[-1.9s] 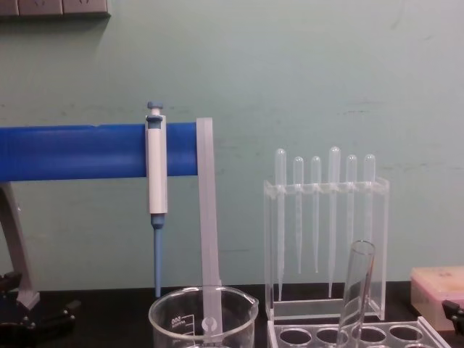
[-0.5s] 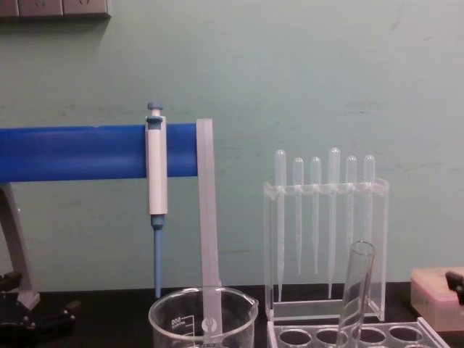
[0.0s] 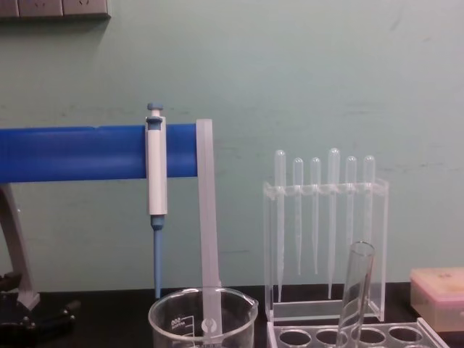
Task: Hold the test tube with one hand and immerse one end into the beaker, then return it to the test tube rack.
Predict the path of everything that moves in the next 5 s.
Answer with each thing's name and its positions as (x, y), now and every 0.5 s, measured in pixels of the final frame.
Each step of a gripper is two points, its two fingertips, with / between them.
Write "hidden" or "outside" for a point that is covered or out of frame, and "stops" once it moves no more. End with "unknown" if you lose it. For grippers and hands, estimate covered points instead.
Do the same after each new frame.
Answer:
glass test tube: (351, 320) (351, 320) (351, 320) (351, 320) (351, 320) (354, 319) (359, 298) (362, 254) (363, 229) (350, 207) (309, 179)
robot's right gripper: outside (423, 329)/(462, 268) (362, 308)/(410, 255) (334, 292)/(386, 251) (317, 292)/(360, 257) (338, 271)/(359, 255) (349, 249)/(361, 240) (354, 183)/(366, 176) (351, 161)/(362, 157) (342, 133)/(352, 130) (296, 102)/(306, 100)

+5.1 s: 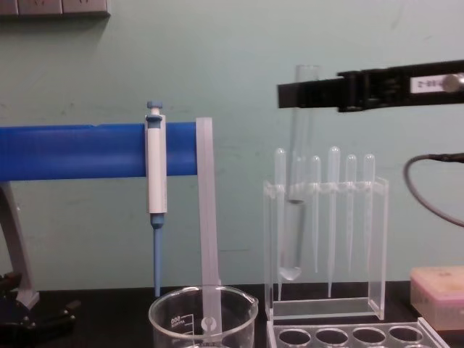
glass test tube: (299, 173) (235, 173) (204, 217) (206, 246) (208, 275) (209, 299) (209, 302) stops
robot's right gripper: (282, 97)/(293, 95) (219, 99)/(231, 96) (187, 147)/(200, 141) (184, 194)/(197, 187) (186, 222)/(198, 214) (190, 245)/(203, 236) (188, 249)/(201, 241) stops

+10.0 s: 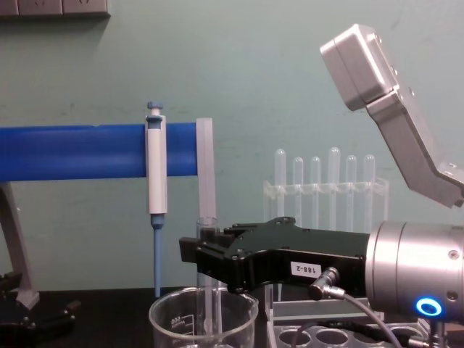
glass test tube: (209, 303) (209, 303) (209, 303) (209, 303) (209, 303) (209, 303) (212, 289) (229, 220) (246, 151) (346, 177) (358, 219)
robot's right gripper: (189, 249)/(201, 240) (189, 249)/(201, 240) (189, 249)/(201, 240) (189, 249)/(201, 240) (189, 249)/(201, 240) (189, 249)/(201, 240) (188, 246)/(201, 238) (192, 173)/(205, 166) (231, 77)/(244, 74) (341, 114)/(353, 110) (344, 147)/(356, 143)

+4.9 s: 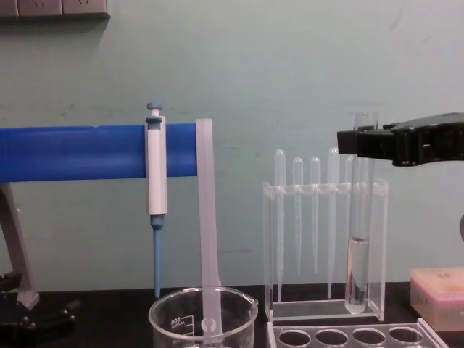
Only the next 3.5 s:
glass test tube: (360, 214) (347, 239) (341, 256) (341, 272) (344, 291) (342, 305) (333, 309) (325, 312)
robot's right gripper: (346, 143)/(358, 138) (331, 165)/(342, 161) (324, 183)/(336, 178) (324, 207)/(336, 201) (327, 232)/(338, 226) (324, 252)/(336, 245) (314, 217)/(345, 200) (405, 206)/(463, 184)

